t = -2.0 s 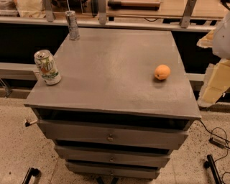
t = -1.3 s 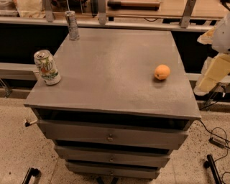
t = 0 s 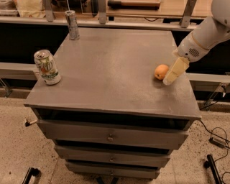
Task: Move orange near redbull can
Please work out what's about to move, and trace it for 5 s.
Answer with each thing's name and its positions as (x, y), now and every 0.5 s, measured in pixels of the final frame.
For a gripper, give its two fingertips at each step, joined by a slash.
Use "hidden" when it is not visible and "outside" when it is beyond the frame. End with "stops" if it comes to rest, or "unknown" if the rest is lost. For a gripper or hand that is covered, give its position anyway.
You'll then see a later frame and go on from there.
orange: (162, 72) (162, 71) (162, 70) (161, 70) (161, 70) (157, 59) (146, 50) (131, 44) (116, 37) (114, 35) (112, 34)
robot gripper with yellow fingers: (166, 82)/(173, 54) (165, 80)/(170, 58) (164, 77)/(167, 62) (163, 76)/(165, 65) (162, 76)/(165, 65) (159, 66)/(161, 53) (147, 58)/(149, 45) (131, 51)/(134, 39) (115, 45)/(119, 32) (113, 43)/(117, 31) (111, 42)/(115, 30)

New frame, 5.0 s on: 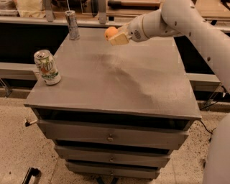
orange: (112, 34) (110, 27) (106, 22) (97, 26) (90, 28) (86, 30) (85, 31) (86, 32) (87, 32) (87, 33) (86, 34)
robot gripper with yellow fingers: (111, 42)/(115, 30) (109, 34)/(113, 24) (104, 29)/(109, 20) (95, 32)/(100, 23) (89, 34)/(93, 25) (85, 36)/(89, 27) (85, 37)/(88, 28) (85, 38)/(89, 29) (86, 38)/(90, 29) (86, 39)/(90, 30) (85, 41)/(89, 32)

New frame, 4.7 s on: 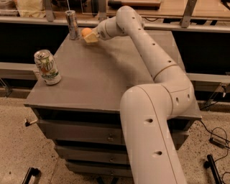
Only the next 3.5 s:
orange: (87, 33) (86, 35) (85, 36) (85, 36) (84, 37) (82, 35) stops
robot gripper with yellow fingers: (86, 40)/(90, 31) (85, 41)/(89, 32) (84, 42)/(88, 33) (84, 42)/(88, 34) (83, 43)/(87, 34) (79, 48)/(90, 30) (80, 47)/(92, 29) (85, 42)/(96, 24)

